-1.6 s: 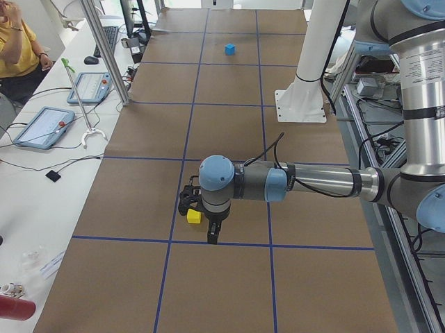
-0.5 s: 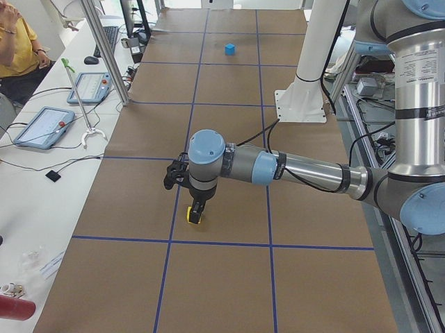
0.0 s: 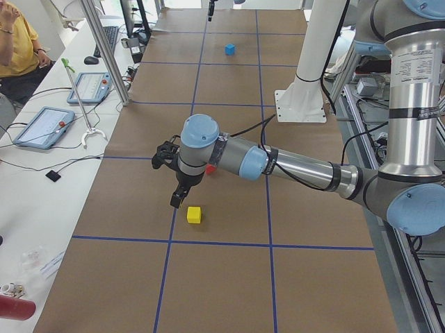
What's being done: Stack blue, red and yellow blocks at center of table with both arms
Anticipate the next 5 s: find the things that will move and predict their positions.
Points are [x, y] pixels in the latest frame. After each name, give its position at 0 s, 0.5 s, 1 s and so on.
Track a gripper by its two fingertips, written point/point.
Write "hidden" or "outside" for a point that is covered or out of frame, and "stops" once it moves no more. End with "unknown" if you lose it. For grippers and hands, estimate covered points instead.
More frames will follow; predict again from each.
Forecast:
blue block: [229, 49] [229, 49] [229, 49] [229, 49] [229, 49] [229, 49] [229, 49] [227, 52] [221, 61] [214, 71] [210, 82]
robot's right gripper: [210, 24]/[210, 19] [218, 33]/[220, 28] [226, 40]/[227, 34] [233, 43]/[228, 37] [235, 46]/[227, 41] [231, 50]/[224, 45] [233, 52]/[225, 47] [233, 53]/[226, 49] [228, 55]/[225, 52] [214, 67]/[212, 63] [209, 88]/[210, 84]

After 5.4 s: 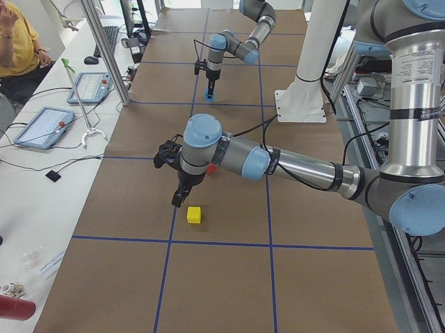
red block: [209, 166] [209, 166] [209, 166] [209, 166] [209, 166] [209, 166] [209, 166] [209, 166] [210, 165] [211, 165] [208, 152]
robot's left gripper: [179, 204]/[192, 183] [179, 204]/[192, 183] [176, 201]/[190, 181] [165, 181]/[179, 162] [175, 164]/[191, 149] [190, 161]/[205, 149] [193, 165]/[209, 156] [194, 167]/[209, 158] [196, 166]/[211, 157] [202, 168]/[217, 159] [203, 165]/[212, 160]
robot's right gripper: [209, 99]/[209, 94] [208, 102]/[209, 95] [203, 99]/[204, 90] [187, 69]/[189, 62] [186, 28]/[185, 21] [200, 7]/[197, 2] [204, 4]/outside stops

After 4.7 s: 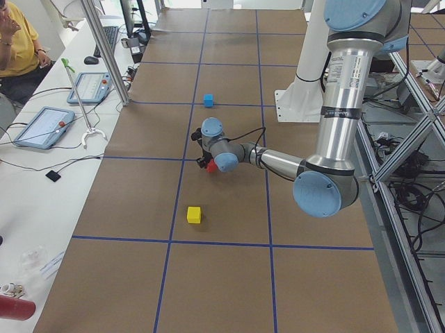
red block: [211, 165] [205, 142] [199, 121] [203, 109] [206, 98] [209, 91] stops
robot's left gripper: [204, 168]/[217, 160] [201, 158]/[209, 152] [195, 122]/[201, 115] [205, 95]/[207, 88] [207, 93]/[208, 88] [209, 97]/[209, 91] [210, 97]/[210, 91] [209, 97]/[209, 91] [208, 97]/[209, 92] [208, 98]/[209, 90] [206, 94]/[209, 84]

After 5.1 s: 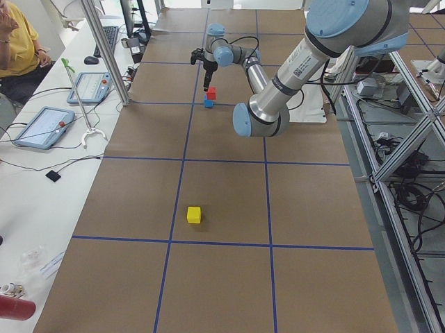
yellow block: [194, 215] [194, 215] [194, 215] [194, 215] [194, 215] [194, 215] [192, 208] [185, 188] [179, 168] [188, 140] [198, 111]
robot's left gripper: [206, 93]/[209, 83] [202, 113]/[210, 103] [198, 164]/[208, 149] [197, 206]/[203, 187] [195, 218]/[200, 199] [191, 221]/[196, 203] [190, 223]/[195, 206] [187, 217]/[191, 206] [175, 174]/[179, 165] [183, 116]/[186, 109] [202, 86]/[203, 80]

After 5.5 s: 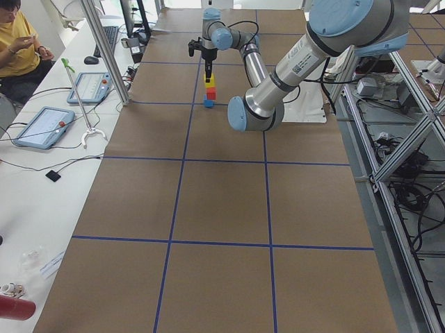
robot's left gripper: [208, 84]/[208, 78] [212, 86]/[212, 80] [212, 87]/[212, 81] [211, 87]/[211, 81] [210, 86]/[210, 81] [208, 88]/[208, 83] [207, 88]/[207, 83] [206, 88]/[207, 79] [201, 84]/[203, 74] [186, 102]/[194, 91] [162, 164]/[177, 148]

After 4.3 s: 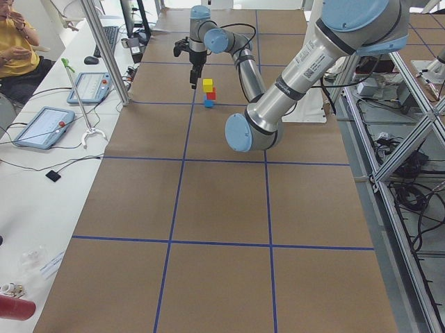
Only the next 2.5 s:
robot's left gripper: [194, 90]/[199, 80] [168, 135]/[180, 122] [177, 211]/[189, 190] [203, 235]/[209, 210] [206, 241]/[211, 216] [207, 243]/[212, 218]
robot's right gripper: [210, 7]/[208, 2] [214, 8]/[213, 2] [219, 6]/[218, 1] stops

